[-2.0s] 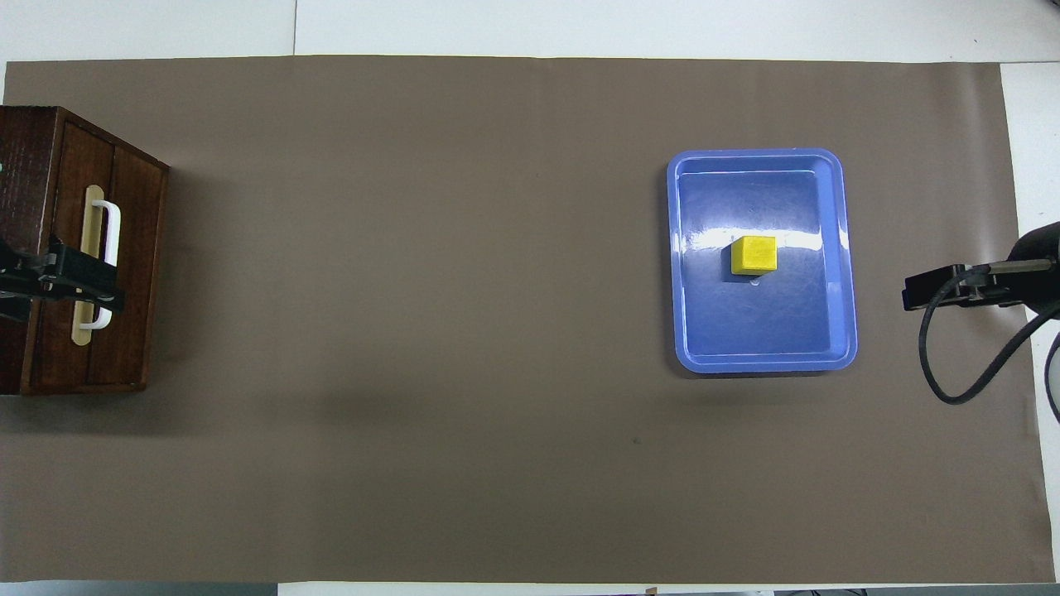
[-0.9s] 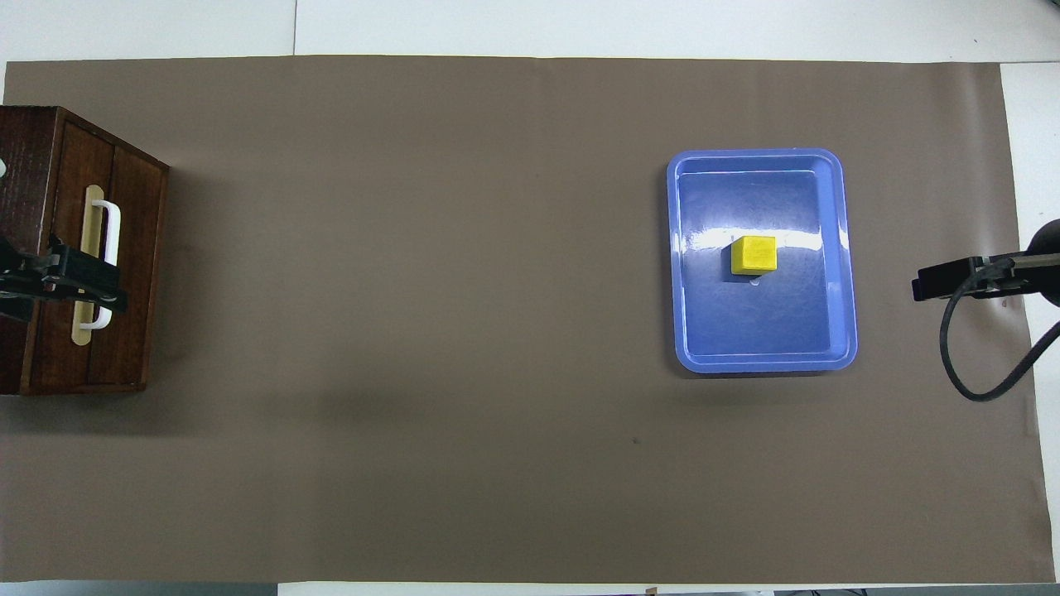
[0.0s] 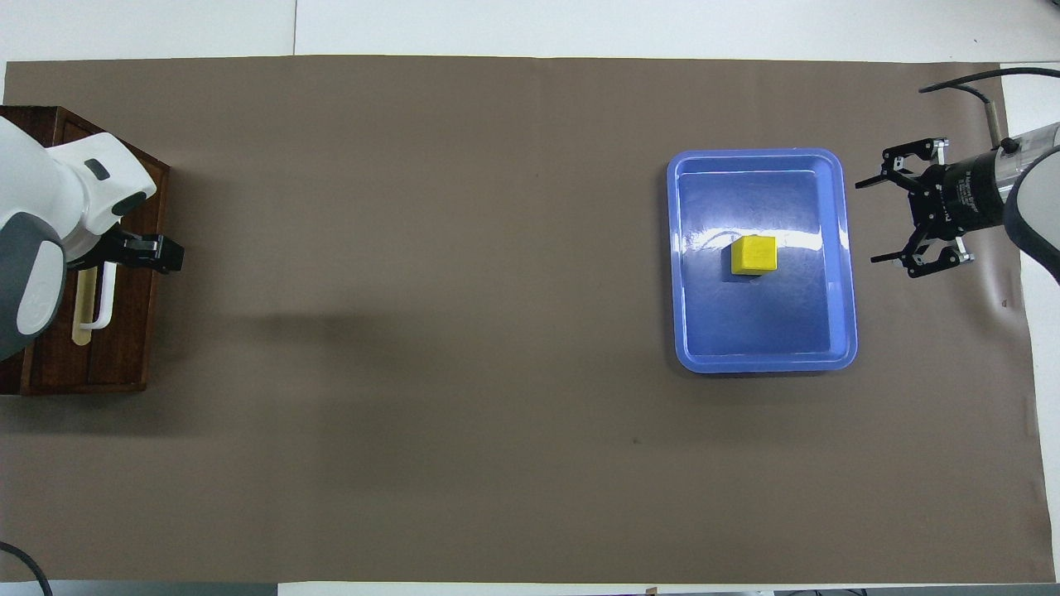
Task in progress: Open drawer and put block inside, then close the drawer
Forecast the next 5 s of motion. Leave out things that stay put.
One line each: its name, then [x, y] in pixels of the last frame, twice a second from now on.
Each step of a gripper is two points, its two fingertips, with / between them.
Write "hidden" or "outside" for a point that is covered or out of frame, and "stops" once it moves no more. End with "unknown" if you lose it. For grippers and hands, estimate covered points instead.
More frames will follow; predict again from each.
wooden drawer with white handle: [79, 260] [79, 260] [79, 260] [79, 260] [92, 260] [123, 260] [139, 258] stops
robot's left gripper: [163, 261]/[80, 252] [175, 251]/[97, 237] [176, 250]/[102, 233] [188, 243]/[115, 230] [251, 233]/[180, 230] [309, 239]/[241, 239] [323, 241]/[254, 243] [302, 220]/[229, 232] [294, 190]/[225, 229] [327, 194]/[276, 252] [357, 215]/[319, 281]
robot's right gripper: [875, 255]/[860, 188] [824, 267]/[814, 204] [794, 263]/[788, 203] [771, 259]/[769, 201] [761, 261]/[760, 204] [759, 261]/[758, 204] [753, 253]/[752, 195] [750, 260]/[748, 201] [748, 262]/[747, 204] [747, 269]/[745, 212] [748, 274]/[749, 218]

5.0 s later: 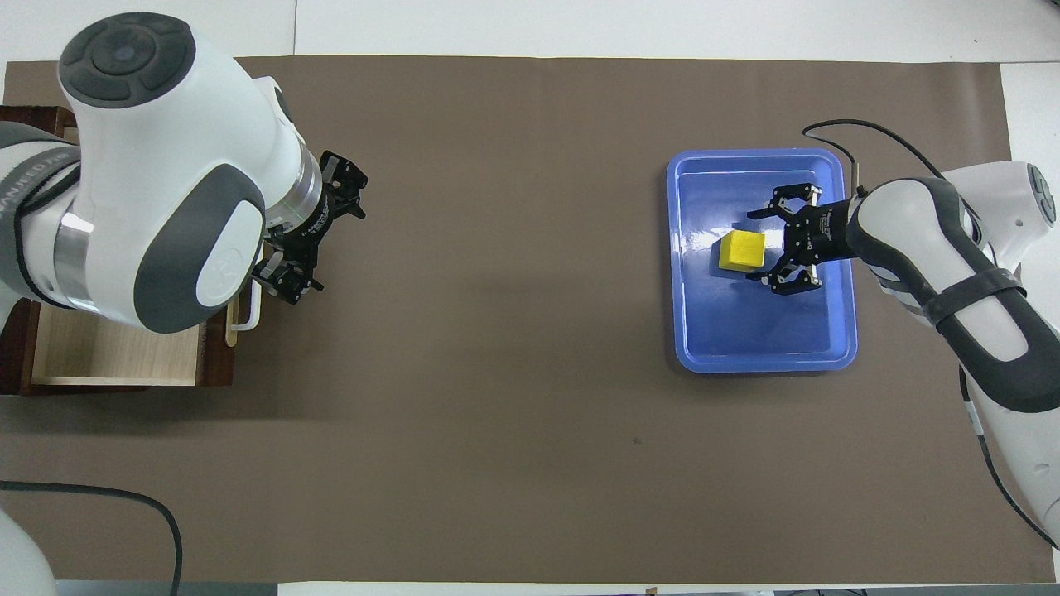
yellow block: [742, 250] [742, 250] [742, 247] [705, 208] [618, 182] [485, 215] [439, 221] [443, 217] [450, 211] stops
robot's left gripper: [359, 217]/[321, 283] [360, 217]/[338, 289] [368, 223]/[354, 295] [358, 215]/[353, 288] [353, 210]/[354, 284] [354, 205]/[356, 279] [378, 207]/[382, 279] [400, 173]/[413, 242] [424, 177]/[436, 244] [432, 190]/[441, 232] [433, 191]/[440, 230]
robot's right gripper: [748, 274]/[749, 218] [744, 273]/[744, 223] [741, 264]/[739, 231] [726, 233]/[721, 197] [605, 203]/[602, 162] [489, 236]/[486, 197] [446, 241]/[442, 202] [448, 236]/[445, 197] [451, 232]/[448, 193] stops

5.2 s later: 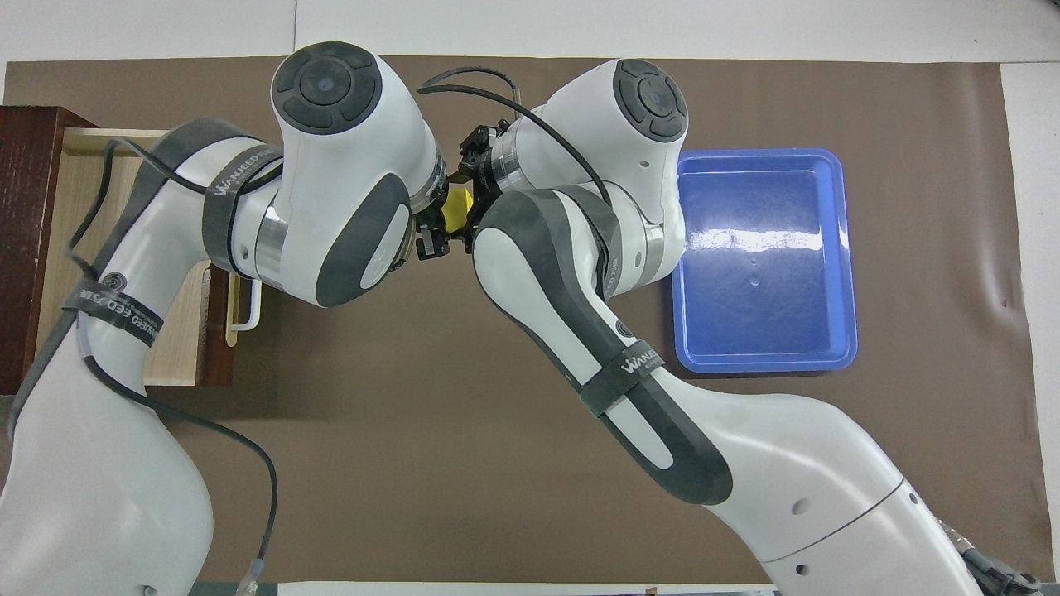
yellow block: [454, 207] [403, 203] [279, 190] [161, 202] [123, 245] [130, 268] [139, 267] [148, 273] [151, 275] [106, 266] hidden
wooden drawer with white handle: [139, 258] [139, 258] [139, 258] [139, 258] [139, 258] [139, 258] [139, 258] [139, 258] [139, 258] [119, 252] [96, 253]
robot's left gripper: [433, 192]/[441, 231] [410, 187]/[420, 226] [247, 162]/[255, 205] [117, 176]/[118, 220] [117, 223]/[114, 263] [112, 243]/[110, 283] [109, 201]/[103, 273] [228, 205]/[220, 277] [235, 227]/[227, 293] [191, 216]/[186, 283] [84, 204]/[77, 274]
robot's right gripper: [456, 230]/[454, 185] [507, 201]/[506, 129] [704, 209]/[664, 145] [933, 231]/[854, 190] [1024, 291]/[930, 269] [1008, 290]/[915, 276] [1013, 290]/[920, 276] stops

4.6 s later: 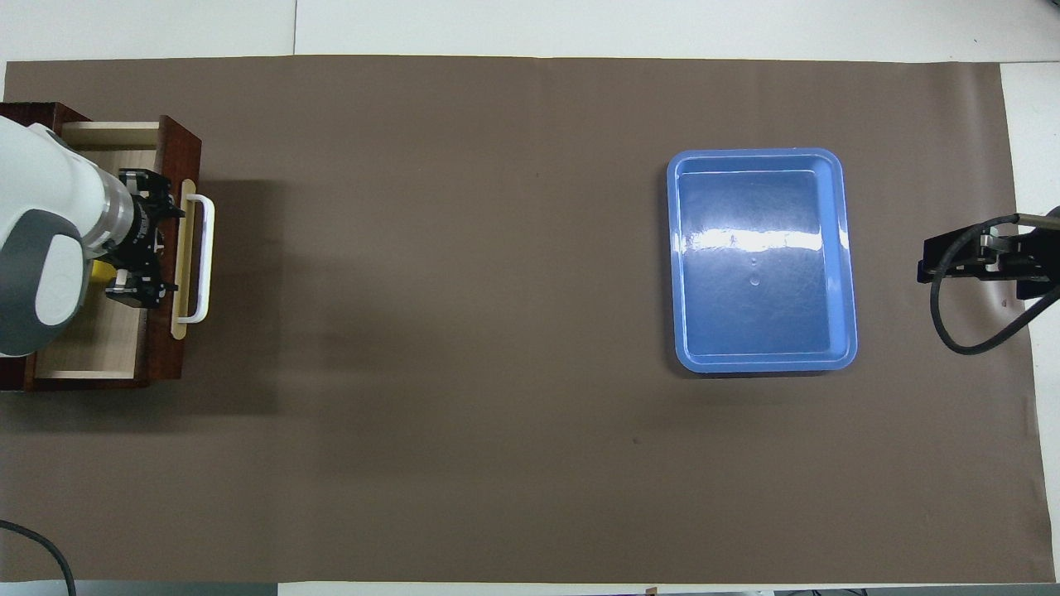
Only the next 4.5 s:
yellow block: [99, 265] hidden [40, 265] hidden hidden hidden hidden hidden hidden hidden
wooden drawer with white handle: [116, 252] [94, 253] [91, 256] [89, 257] [85, 259] stops
robot's left gripper: [173, 212]/[169, 280] [75, 206]/[68, 276] [65, 214]/[53, 284] [95, 196]/[84, 269] [122, 219]/[110, 287] [71, 218]/[63, 287] [71, 224]/[50, 293] [117, 260]/[49, 314] [128, 286]/[45, 311] [130, 287]/[44, 301]
robot's right gripper: [1019, 287]/[926, 272] [1019, 285]/[926, 270] [1019, 283]/[926, 267] [1020, 281]/[926, 265] [1030, 270]/[937, 253] [1028, 269]/[935, 254] [1034, 270]/[941, 256] [1033, 271]/[940, 256] stops

